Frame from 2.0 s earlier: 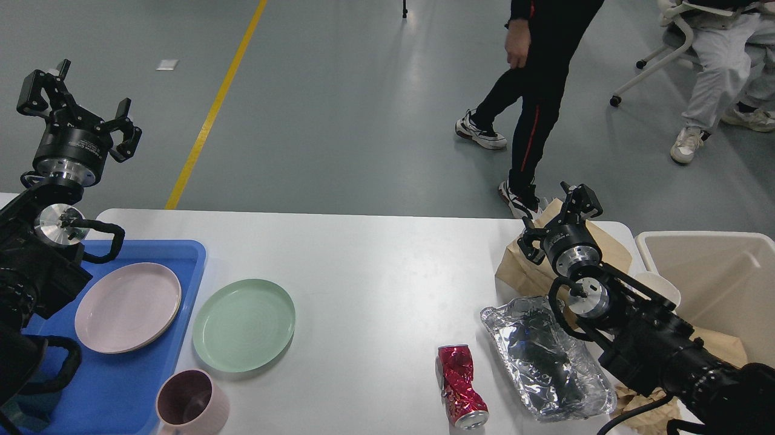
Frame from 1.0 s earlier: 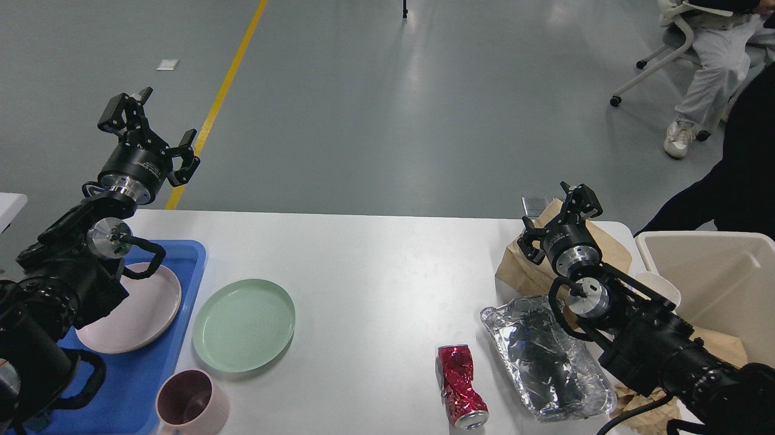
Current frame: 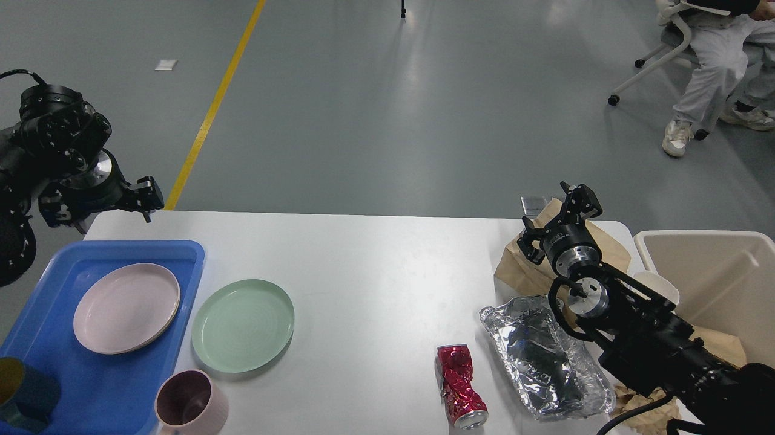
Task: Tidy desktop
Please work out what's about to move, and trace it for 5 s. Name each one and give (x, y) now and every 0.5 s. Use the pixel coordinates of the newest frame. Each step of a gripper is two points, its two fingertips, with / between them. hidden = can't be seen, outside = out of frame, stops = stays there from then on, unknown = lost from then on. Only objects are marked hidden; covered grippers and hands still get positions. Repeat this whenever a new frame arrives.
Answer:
pink mug: (193, 408) (193, 408) (193, 408) (193, 408) (194, 410) (201, 410) (206, 409) (167, 343) (126, 300) (85, 352) (116, 358)
robot's left gripper: (138, 209)/(77, 217) (179, 271)/(119, 268) (168, 347)/(106, 342) (173, 371)/(112, 366) (179, 394)/(129, 390) (188, 405)/(171, 403) (184, 401)/(184, 401) (182, 353)/(182, 353) (89, 294)/(89, 294) (51, 350)/(51, 350) (84, 351)/(84, 351)

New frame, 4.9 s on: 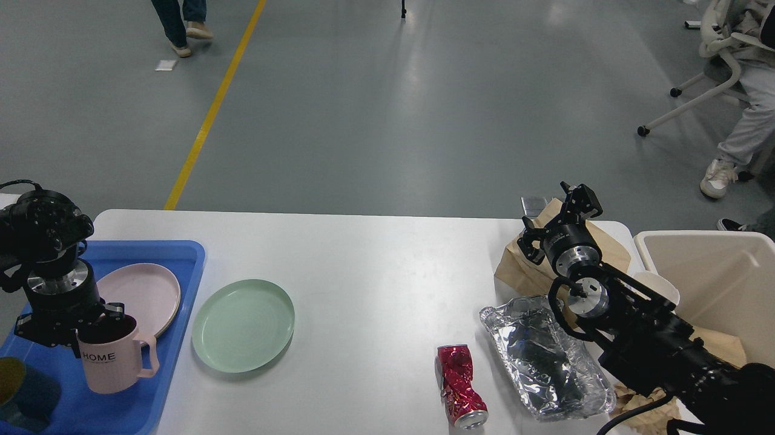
pink mug: (115, 355) (122, 371) (120, 377) (109, 388) (107, 390) (99, 406) (100, 405) (107, 393) stops
robot's left gripper: (83, 349)/(83, 349) (96, 364)/(92, 364) (109, 360)/(62, 366) (111, 336)/(53, 341) (126, 238)/(66, 238) (158, 152)/(97, 145) (226, 221)/(175, 215) (279, 327)/(234, 316) (288, 351)/(246, 340) (281, 353)/(245, 345) (283, 345)/(249, 338)

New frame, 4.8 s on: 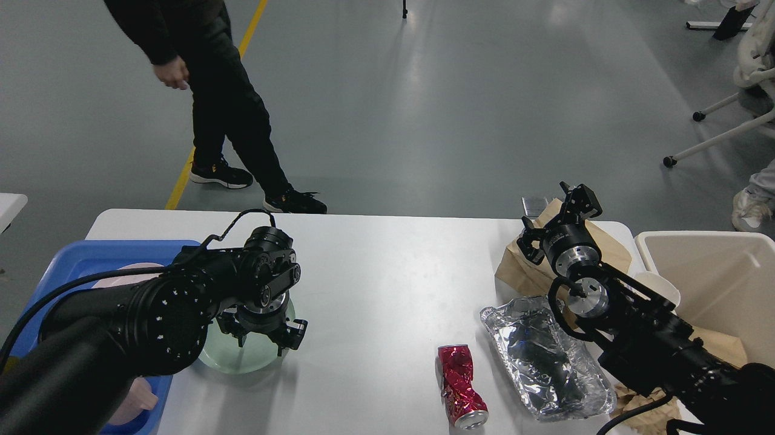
green plate: (245, 327) (240, 337) (239, 341) (239, 341) (239, 338) (241, 331) (244, 324) (242, 324) (233, 340) (237, 313) (248, 258)
robot's left gripper: (282, 345)/(247, 338) (284, 346)/(249, 338) (285, 347)/(250, 339) (294, 343)/(259, 337) (285, 347)/(269, 345) (285, 351)/(270, 349) (284, 351)/(270, 348) (284, 349)/(271, 347) (278, 343)/(278, 343) (285, 306)/(285, 306) (300, 239)/(300, 239)

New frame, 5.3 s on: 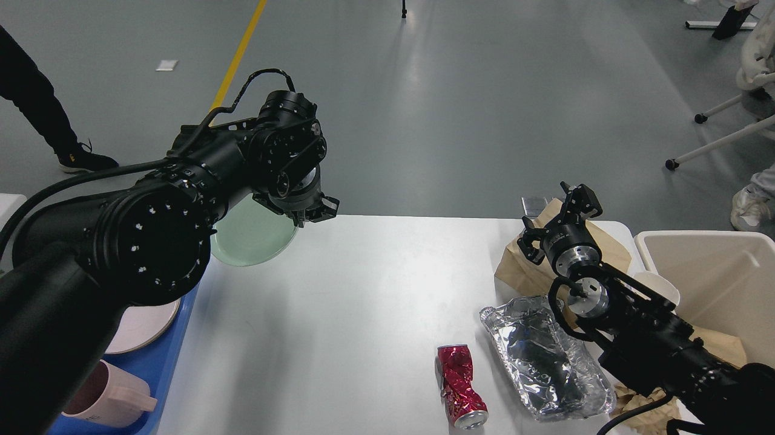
green plate: (254, 226) (182, 253) (134, 313) (128, 306) (122, 295) (122, 300) (128, 304) stops
robot's left gripper: (300, 216)/(300, 216) (227, 244)/(227, 244) (189, 294)/(189, 294) (172, 282)/(172, 282) (167, 271)/(167, 271) (174, 286)/(167, 285) (194, 264)/(149, 266) (182, 174)/(140, 197) (220, 107)/(201, 139) (204, 89)/(231, 129) (230, 113)/(270, 144)

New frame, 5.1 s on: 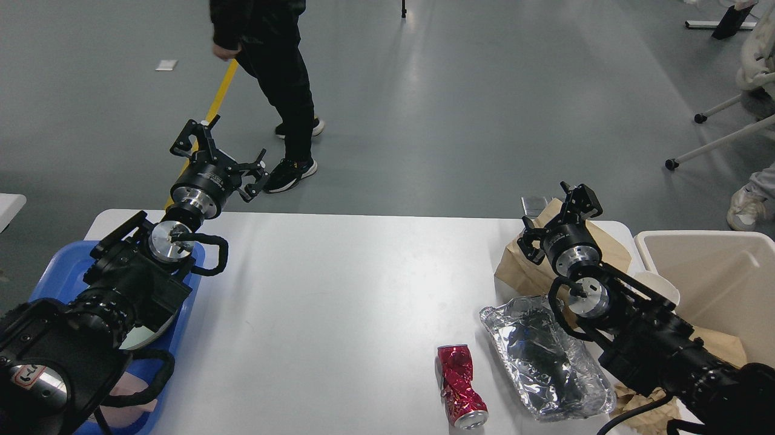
robot's left gripper: (220, 120)/(261, 150) (169, 121)/(216, 146) (159, 70)/(210, 99) (177, 113)/(224, 139) (203, 146)/(246, 171) (206, 161)/(250, 183) stops
robot's right gripper: (560, 183)/(526, 215) (560, 183)/(526, 215) (560, 183)/(526, 215) (560, 183)/(526, 215) (560, 183)/(526, 215) (561, 183)/(526, 215) (561, 183)/(526, 215) (561, 183)/(526, 215) (560, 183)/(526, 215) (583, 165)/(547, 197) (614, 171)/(577, 203)

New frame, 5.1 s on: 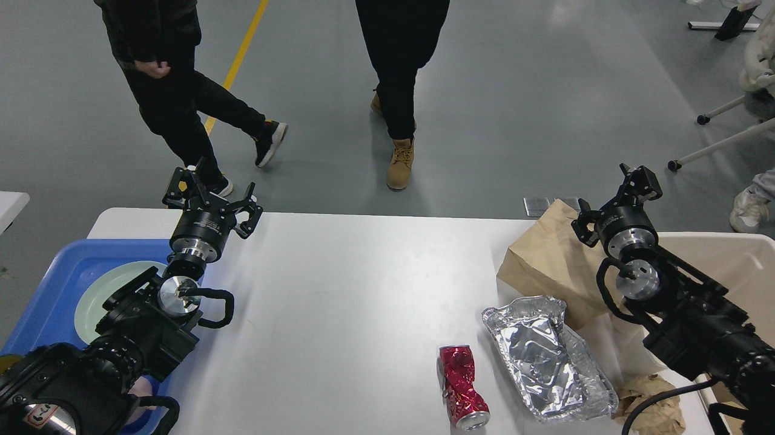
crumpled foil tray: (547, 359) (547, 359) (547, 359) (547, 359) (547, 359) (547, 359) (547, 359) (547, 359) (547, 359) (555, 363) (566, 369)
robot's right gripper: (623, 165)/(585, 197) (649, 119)/(607, 154) (565, 116)/(564, 158) (549, 175)/(594, 180) (511, 234)/(558, 243) (494, 275)/(544, 281) (492, 346)/(539, 345) (497, 363)/(545, 362) (493, 353)/(526, 353) (513, 368)/(513, 368) (526, 340)/(526, 340)

